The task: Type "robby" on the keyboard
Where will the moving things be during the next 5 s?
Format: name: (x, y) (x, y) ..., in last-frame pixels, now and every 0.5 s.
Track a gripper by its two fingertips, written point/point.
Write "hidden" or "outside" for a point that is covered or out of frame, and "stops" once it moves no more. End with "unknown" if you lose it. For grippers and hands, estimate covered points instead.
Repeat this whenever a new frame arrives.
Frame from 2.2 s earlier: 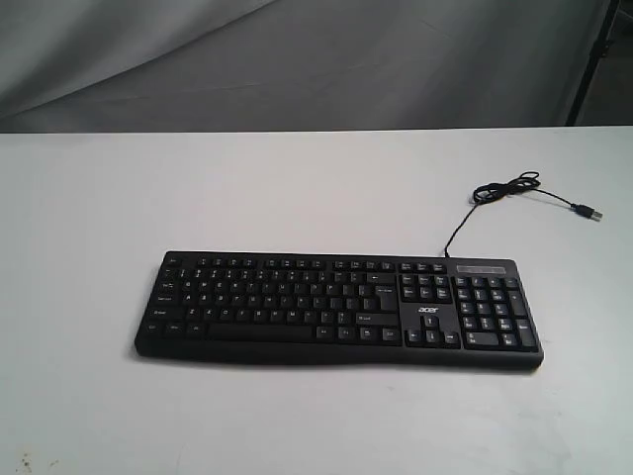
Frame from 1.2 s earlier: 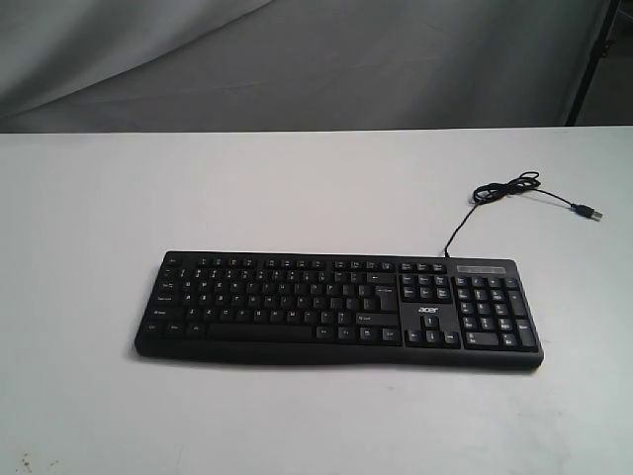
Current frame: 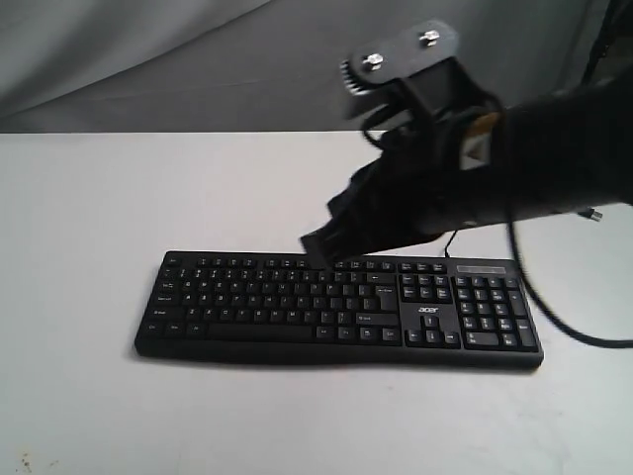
robot's right gripper: (317, 195)/(317, 195) (204, 236)/(204, 236) (207, 258)/(207, 258) (212, 267)/(212, 267) (212, 270)/(212, 270) (212, 276)/(212, 276) (278, 267)/(278, 267) (291, 266)/(291, 266) (293, 275)/(293, 275) (293, 275)/(293, 275) (243, 271)/(243, 271)

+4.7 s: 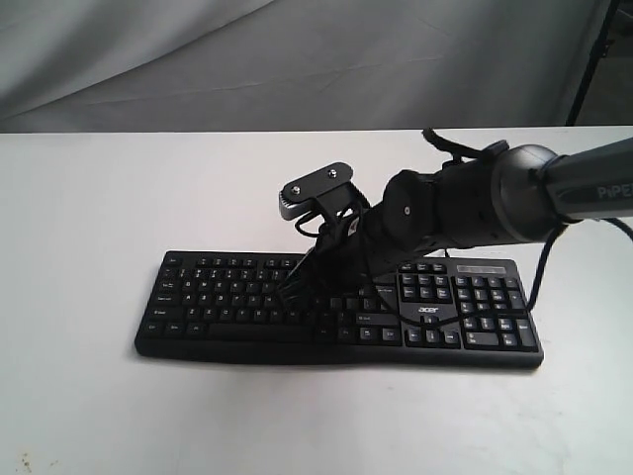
robot's right gripper: (291, 268)/(291, 268) (231, 290)/(231, 290) (229, 298)/(229, 298) (231, 302)/(231, 302) (233, 305)/(233, 305) (238, 274)/(238, 274) (244, 270)/(244, 270) (245, 271)/(245, 271) (243, 264)/(243, 264) (376, 234)/(376, 234) (443, 206)/(443, 206)

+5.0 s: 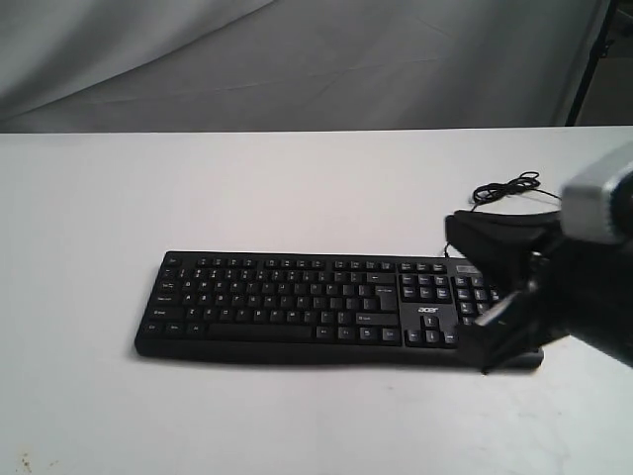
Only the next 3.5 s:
robot's right gripper: (443, 206)/(443, 206) outside outside outside stops

